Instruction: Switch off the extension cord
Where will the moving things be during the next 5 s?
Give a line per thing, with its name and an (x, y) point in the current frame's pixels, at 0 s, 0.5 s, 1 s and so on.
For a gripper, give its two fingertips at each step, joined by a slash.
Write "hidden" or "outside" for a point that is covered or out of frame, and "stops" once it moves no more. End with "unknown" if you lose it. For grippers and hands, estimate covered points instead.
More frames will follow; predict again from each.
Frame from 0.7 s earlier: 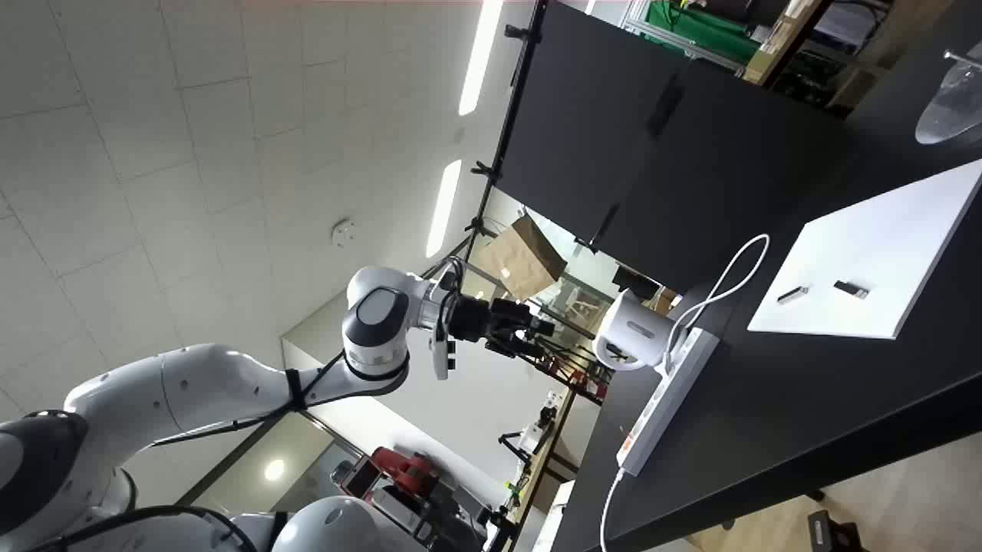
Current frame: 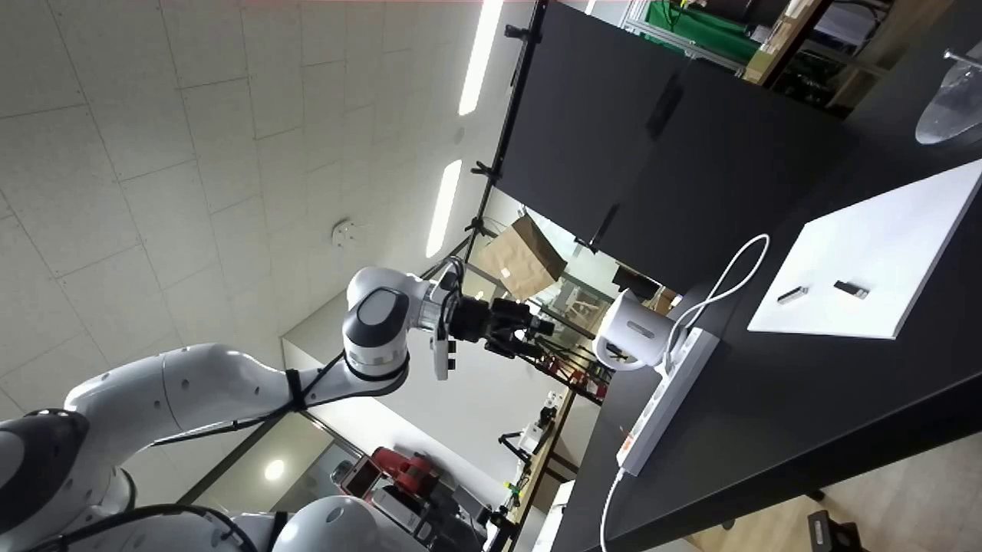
gripper: (551, 328)/(541, 352) (547, 350)/(531, 379) (555, 375)/(535, 405) (554, 375)/(535, 407) (565, 397)/(554, 418) (580, 423)/(579, 425) (597, 433)/(597, 433) (609, 437)/(608, 437) (616, 440)/(616, 440) (628, 441)/(628, 441) (629, 442)/(629, 442)

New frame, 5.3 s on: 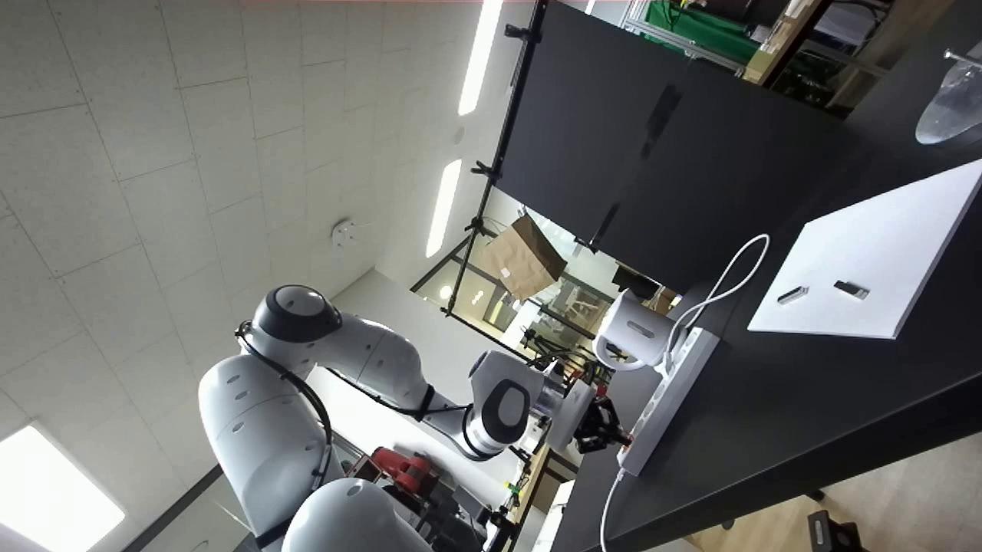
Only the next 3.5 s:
gripper: (630, 441)/(629, 442) (630, 440)/(630, 441) (634, 441)/(634, 441) (634, 442)/(634, 443) (629, 437)/(628, 438) (591, 406)/(588, 410) (577, 374)/(565, 395) (578, 371)/(561, 399)

